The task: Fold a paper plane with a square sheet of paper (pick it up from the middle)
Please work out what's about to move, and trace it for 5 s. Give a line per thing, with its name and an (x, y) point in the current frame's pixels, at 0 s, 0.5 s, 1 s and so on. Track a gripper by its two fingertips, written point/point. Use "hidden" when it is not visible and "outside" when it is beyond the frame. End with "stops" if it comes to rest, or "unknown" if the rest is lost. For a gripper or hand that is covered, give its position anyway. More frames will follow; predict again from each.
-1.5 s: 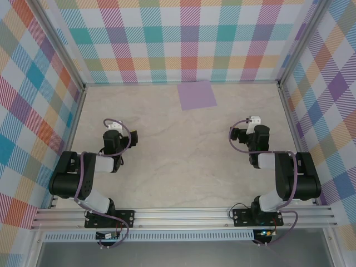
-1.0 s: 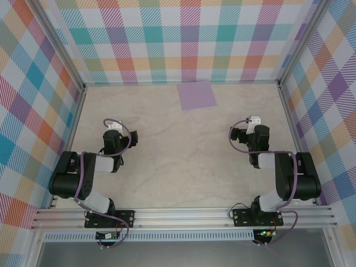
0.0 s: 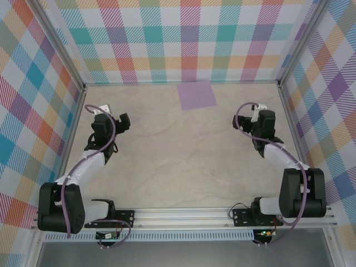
purple square sheet of paper: (197, 95) (197, 95) (197, 95) (201, 101) (207, 111) (208, 123) (207, 136) (206, 149) (206, 152) stops
robot's left gripper: (103, 121)/(122, 116) (108, 128)/(127, 120) (114, 131)/(131, 123) (115, 132)/(133, 125) (116, 134)/(133, 126) (120, 134)/(136, 125) (123, 133)/(139, 123) (127, 135)/(141, 125) (141, 140)/(155, 131) (145, 144)/(160, 135) (146, 145)/(160, 136)
robot's right gripper: (237, 117)/(256, 119) (224, 104)/(239, 113) (197, 97)/(210, 104) (196, 96)/(206, 102) (199, 108)/(211, 113) (209, 137)/(222, 139) (202, 120)/(214, 124) (189, 149)/(203, 149) (195, 147)/(214, 148) (197, 152)/(215, 152) (197, 153)/(214, 153)

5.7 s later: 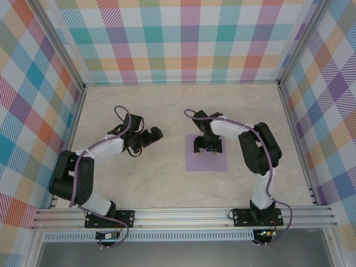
purple square sheet of paper: (206, 152) (206, 152) (206, 152) (204, 152) (186, 146) (189, 148) (194, 149) (196, 151) stops
robot's left gripper: (146, 146)/(161, 137) (146, 146)/(161, 137) (146, 147)/(161, 138) (147, 148)/(162, 139) (155, 148)/(167, 138) (163, 148)/(173, 139) (174, 152)/(181, 146) (178, 148)/(185, 144) (177, 147)/(183, 143) (175, 146)/(181, 142) (175, 146)/(180, 143)
robot's right gripper: (199, 153)/(214, 153) (199, 150)/(218, 150) (196, 153)/(215, 153) (200, 153)/(211, 153) (182, 144)/(185, 145) (189, 149)/(198, 151) (196, 148)/(204, 150) (199, 152)/(207, 153) stops

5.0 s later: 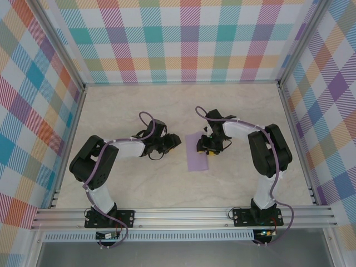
robot's left gripper: (175, 146)/(180, 143) (178, 146)/(183, 143) (187, 146)/(190, 144) (190, 148)/(191, 147) (190, 148)/(191, 148) (190, 148)/(191, 148) (189, 150)/(190, 150) (188, 152)/(188, 152) stops
robot's right gripper: (200, 152)/(208, 154) (200, 152)/(208, 154) (200, 153)/(208, 154) (200, 153)/(208, 154) (200, 153)/(208, 154) (200, 153)/(208, 154) (200, 153)/(208, 154) (202, 141)/(211, 143) (195, 144)/(195, 144) (195, 147)/(195, 147) (208, 143)/(208, 143)

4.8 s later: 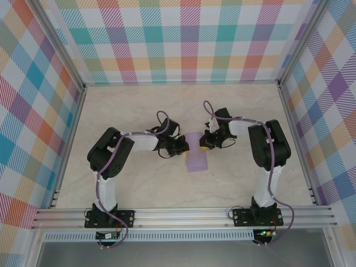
robot's right gripper: (200, 147)/(200, 147) (202, 138)/(202, 138) (197, 143)/(197, 143) (204, 133)/(204, 133) (194, 138)/(194, 138) (207, 127)/(207, 127) (195, 147)/(195, 147) (198, 157)/(198, 157) (204, 167)/(204, 167) (203, 152)/(203, 152) (196, 153)/(196, 153)

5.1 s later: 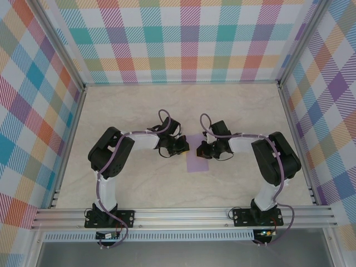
robot's right gripper: (197, 155)/(197, 155) (202, 163)/(202, 163) (201, 169)/(201, 169) (199, 159)/(199, 159) (199, 156)/(199, 156) (202, 156)/(202, 156) (197, 161)/(197, 161) (201, 170)/(201, 170) (195, 163)/(195, 163) (199, 173)/(199, 173) (198, 150)/(198, 150)

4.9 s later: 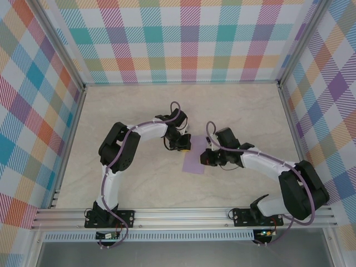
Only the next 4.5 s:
robot's left gripper: (188, 151)/(188, 151) (188, 150)/(188, 150) (185, 150)/(185, 150) (196, 167)/(196, 167) (200, 168)/(200, 168) (199, 169)/(199, 169) (203, 169)/(203, 169) (201, 170)/(201, 170) stops
robot's right gripper: (200, 161)/(200, 161) (198, 152)/(198, 152) (199, 154)/(199, 154) (199, 158)/(199, 158) (199, 158)/(199, 158) (201, 157)/(201, 157) (202, 159)/(202, 159) (201, 158)/(201, 158) (203, 157)/(203, 157) (207, 143)/(207, 143)

